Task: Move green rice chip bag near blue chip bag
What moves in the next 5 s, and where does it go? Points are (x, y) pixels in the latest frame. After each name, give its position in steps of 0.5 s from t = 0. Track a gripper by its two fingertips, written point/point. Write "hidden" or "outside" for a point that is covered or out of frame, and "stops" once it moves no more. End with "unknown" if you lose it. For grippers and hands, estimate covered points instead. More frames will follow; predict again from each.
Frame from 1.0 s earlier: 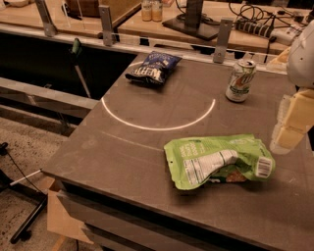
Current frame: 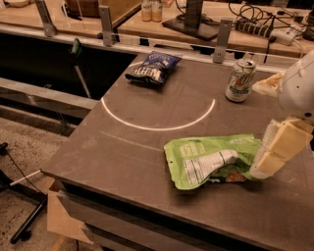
green rice chip bag: (218, 161) (218, 161) (218, 161) (218, 161) (218, 161) (218, 159) (217, 152) (213, 140) (206, 115) (198, 103) (193, 103)
robot gripper: (256, 174)/(254, 87) (248, 179)/(246, 93) (239, 185)/(239, 99) (234, 188)/(234, 104) (232, 189)/(231, 114) (227, 182)/(226, 123) (220, 164)/(221, 127) (211, 142)/(215, 122) (202, 114)/(208, 99) (196, 101)/(202, 87) (192, 101)/(197, 88)

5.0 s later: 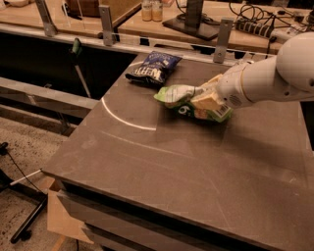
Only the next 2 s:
green rice chip bag: (193, 103) (187, 97) stops
robot gripper: (192, 101)/(197, 88) (185, 96)/(191, 84) (191, 103)/(209, 79) (205, 116)/(239, 74) (218, 129)/(269, 69)

